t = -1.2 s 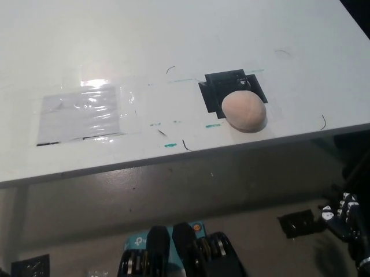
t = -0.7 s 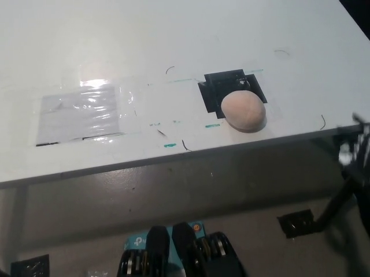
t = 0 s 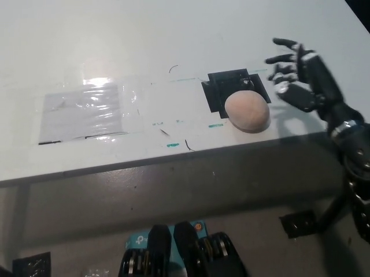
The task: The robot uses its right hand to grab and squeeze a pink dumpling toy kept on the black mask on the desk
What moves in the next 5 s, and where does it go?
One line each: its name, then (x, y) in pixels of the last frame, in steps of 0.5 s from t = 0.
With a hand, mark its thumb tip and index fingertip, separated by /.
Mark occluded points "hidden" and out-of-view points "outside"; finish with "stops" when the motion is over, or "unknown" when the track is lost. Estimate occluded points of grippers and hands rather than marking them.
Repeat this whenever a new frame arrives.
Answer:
pink dumpling toy: (245, 110) (245, 110) (244, 110) (240, 107) (235, 108) (231, 109) (230, 96) (249, 61) (248, 68) (245, 93) (244, 107)
right robot hand: (276, 74)/(273, 40) (238, 91)/(239, 49) (230, 109)/(240, 74) (222, 110)/(227, 78) (221, 107)/(216, 86) (216, 107)/(215, 97) (215, 92)/(217, 85) (236, 49)/(232, 47) (235, 56)/(231, 55) (231, 87)/(231, 82) (229, 103)/(231, 81)

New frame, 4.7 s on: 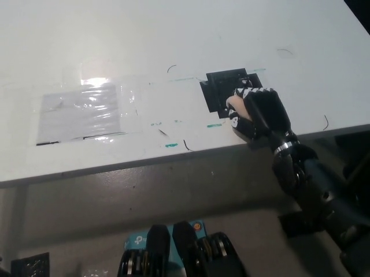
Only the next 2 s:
right robot hand: (230, 106)/(232, 98) (225, 105)/(228, 73) (212, 124)/(214, 74) (216, 122)/(219, 72) (257, 121)/(262, 77)

